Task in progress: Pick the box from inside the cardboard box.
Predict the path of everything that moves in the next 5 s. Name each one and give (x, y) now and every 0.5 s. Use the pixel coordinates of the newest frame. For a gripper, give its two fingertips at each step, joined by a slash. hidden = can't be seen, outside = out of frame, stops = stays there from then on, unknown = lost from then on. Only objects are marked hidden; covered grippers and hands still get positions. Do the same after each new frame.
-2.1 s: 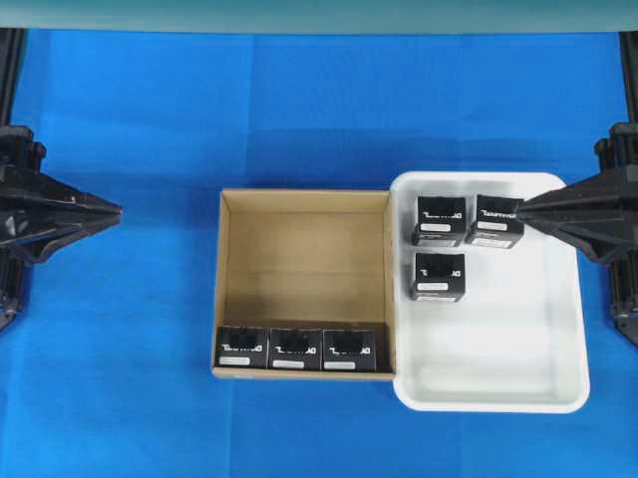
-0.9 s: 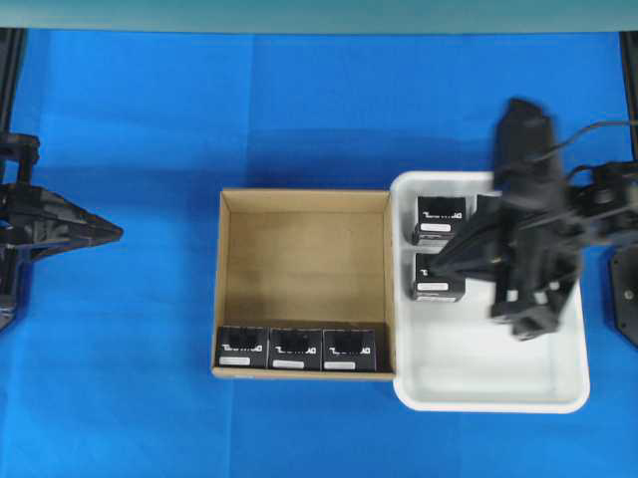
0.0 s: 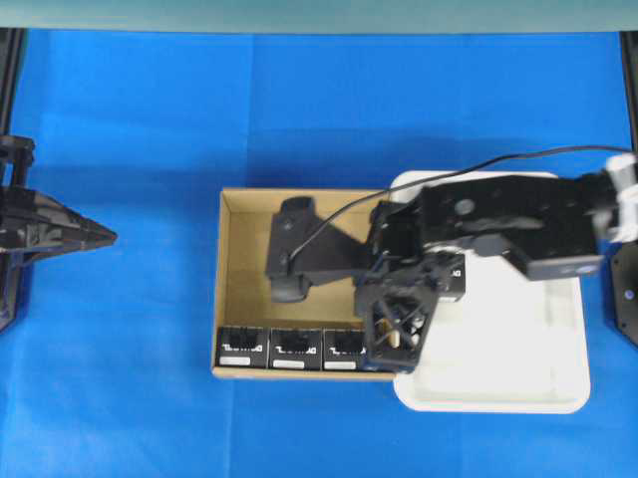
small black box with white label: (349, 350) (349, 350) (349, 350) (349, 350) (349, 343) (349, 328) (349, 308) (351, 277) (353, 265) (354, 261) (354, 260)
robot's right gripper: (367, 316)/(367, 316) (344, 334)/(344, 317) (336, 367)/(340, 300) (338, 372)/(341, 310) (338, 373)/(341, 312) (341, 359)/(347, 300) (341, 318)/(349, 262) (343, 282)/(354, 228) (345, 271)/(358, 218) (338, 260)/(350, 203) (380, 255)/(383, 185)

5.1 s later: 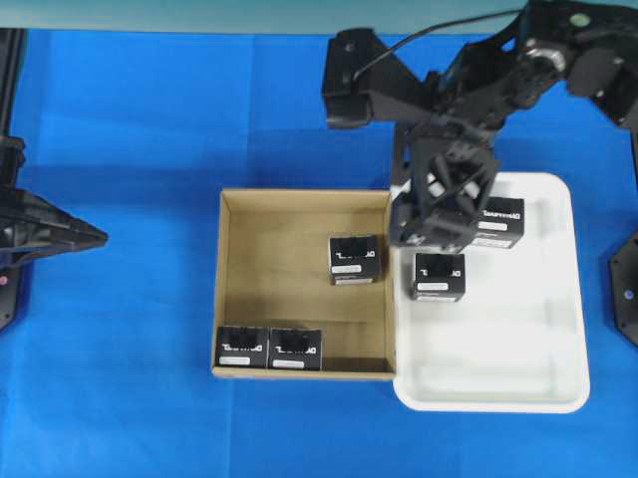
small black box with white label: (354, 260) (354, 260) (354, 260) (354, 260) (354, 260) (354, 260) (353, 260) (360, 230) (428, 200) (512, 200) (519, 256)
robot's right gripper: (390, 249)/(391, 177) (405, 224)/(405, 144) (392, 246)/(391, 172) (356, 279)/(353, 211) (349, 288)/(346, 224) (346, 297)/(342, 237) (344, 290)/(342, 249) (340, 276)/(338, 235) (413, 211)/(414, 159) (517, 228)/(522, 180) (515, 286)/(517, 243)

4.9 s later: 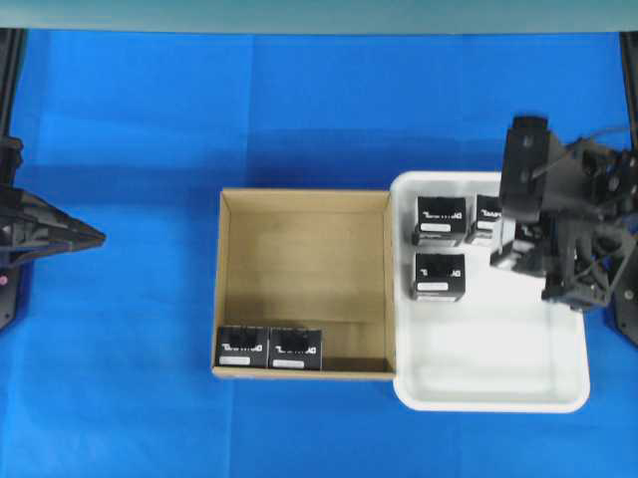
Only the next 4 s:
small black box with white label: (520, 249) (512, 282) (499, 284) stops
robot's right gripper: (515, 272)/(518, 229) (507, 302)/(508, 262) (492, 311)/(491, 273) (488, 308)/(488, 270) (488, 317)/(488, 258) (484, 297)/(484, 231) (509, 270)/(511, 198) (518, 266)/(520, 194) (518, 267)/(520, 194)

